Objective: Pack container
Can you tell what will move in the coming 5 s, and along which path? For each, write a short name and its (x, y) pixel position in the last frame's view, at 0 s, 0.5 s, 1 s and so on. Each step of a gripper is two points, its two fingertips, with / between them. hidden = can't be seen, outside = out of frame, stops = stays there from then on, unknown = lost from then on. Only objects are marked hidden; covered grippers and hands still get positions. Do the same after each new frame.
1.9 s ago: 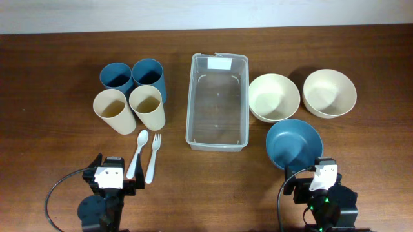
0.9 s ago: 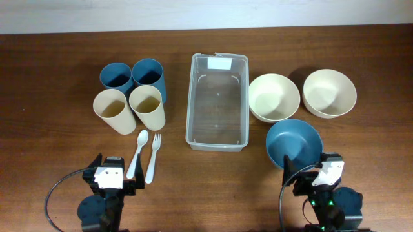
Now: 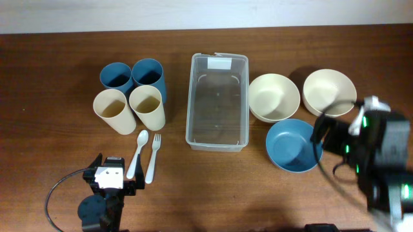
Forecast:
blue bowl: (294, 145) (294, 145) (294, 145) (294, 145) (294, 145) (295, 147) (279, 130) (251, 100) (226, 74) (219, 65) (218, 69)
robot's right gripper: (318, 120)/(356, 133) (310, 127)/(345, 138) (303, 139)/(333, 151) (301, 154)/(321, 164) (302, 158)/(314, 165) (312, 165)/(312, 165) (318, 163)/(318, 163) (300, 99)/(300, 99) (244, 82)/(245, 82) (238, 71)/(238, 71) (237, 76)/(237, 76)

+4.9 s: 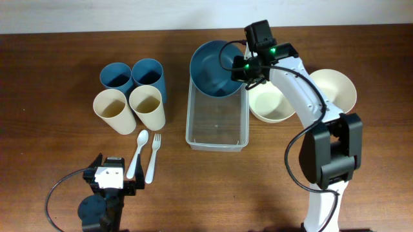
blue bowl: (218, 69) (216, 70) (215, 81) (214, 90) stops
robot's right gripper: (237, 75)/(237, 75) (234, 75)/(237, 76) (230, 73)/(238, 75) (266, 73)/(280, 76) (346, 75)/(360, 83) (348, 95)/(362, 104) (346, 106)/(346, 106) (348, 104)/(348, 104) (314, 58)/(314, 58) (343, 64)/(358, 73) (347, 96)/(364, 108)

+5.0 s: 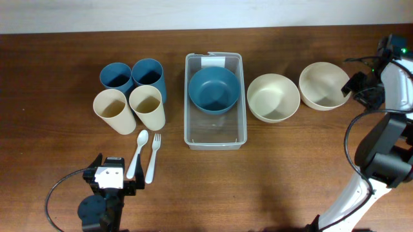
cream bowl: (325, 86) (325, 86) (325, 86) (330, 82) (341, 68) (265, 65) (211, 69) (210, 79) (212, 86) stops
robot's right gripper: (347, 96)/(364, 108) (337, 106)/(344, 111) (340, 103)/(340, 103) (341, 105)/(341, 105) (357, 87)/(357, 87) (268, 68)/(269, 68) (234, 74)/(234, 74) (225, 73)/(240, 75) (277, 64)/(279, 65) (239, 75)/(239, 75) (236, 83)/(236, 83)

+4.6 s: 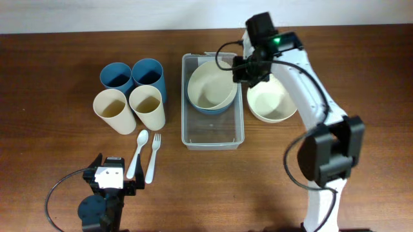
robot's right gripper: (237, 79)/(237, 79) (236, 82)/(236, 82) (234, 75)/(234, 75) (234, 79)/(234, 79) (234, 83)/(234, 83) (234, 86)/(234, 86) (234, 88)/(234, 88) (256, 71)/(273, 73) (287, 89)/(310, 97) (288, 108)/(294, 110) (289, 109)/(289, 109)

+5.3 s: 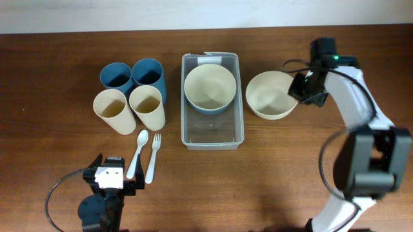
cream bowl: (272, 95) (277, 97) (277, 97) (277, 97) (272, 97) (272, 97) (272, 97) (272, 97) (270, 97) (268, 97) (282, 81)
robot's right gripper: (298, 96)/(298, 96) (301, 85)/(308, 88) (288, 101)/(306, 109) (290, 111)/(296, 114) (290, 111)/(290, 111) (295, 105)/(295, 105) (302, 90)/(307, 93) (285, 104)/(298, 110) (285, 111)/(288, 112) (284, 110)/(284, 110) (301, 94)/(301, 94)

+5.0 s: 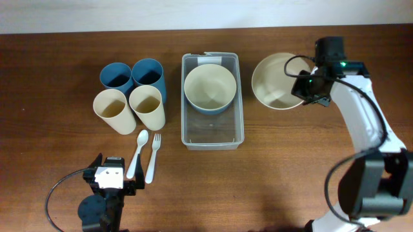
cream bowl: (282, 81) (251, 77) (223, 80) (217, 77) (211, 73) (210, 81) (209, 85) stops
robot's right gripper: (301, 94)/(301, 94) (267, 86)/(267, 86) (243, 81)/(243, 81) (239, 89)/(239, 89) (231, 78)/(231, 78) (222, 81)/(232, 82) (239, 64)/(249, 66) (231, 75)/(231, 75) (236, 84)/(236, 84) (274, 59)/(275, 59) (355, 59)/(381, 71)

